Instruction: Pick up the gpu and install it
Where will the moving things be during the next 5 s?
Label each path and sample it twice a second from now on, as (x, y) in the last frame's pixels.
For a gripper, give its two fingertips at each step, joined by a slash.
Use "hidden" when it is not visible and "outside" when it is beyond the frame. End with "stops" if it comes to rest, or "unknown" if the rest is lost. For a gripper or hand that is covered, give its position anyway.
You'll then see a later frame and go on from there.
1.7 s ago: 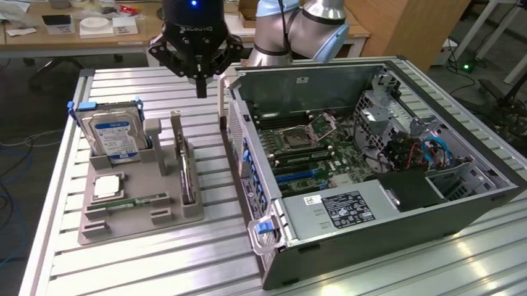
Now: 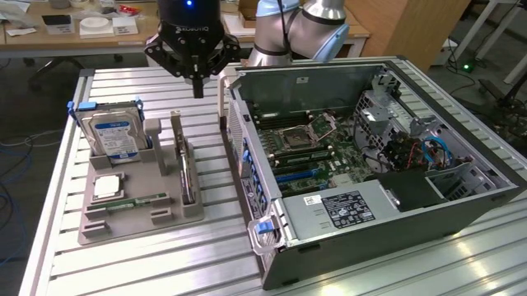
gripper: (198, 95)/(198, 95) (192, 96)/(192, 96) (187, 96)/(187, 96) (182, 97)/(182, 97) (177, 97)/(177, 97) (172, 98)/(172, 98) (172, 98)/(172, 98) (172, 98)/(172, 98) (172, 98)/(172, 98) (172, 98)/(172, 98) (176, 98)/(167, 98)

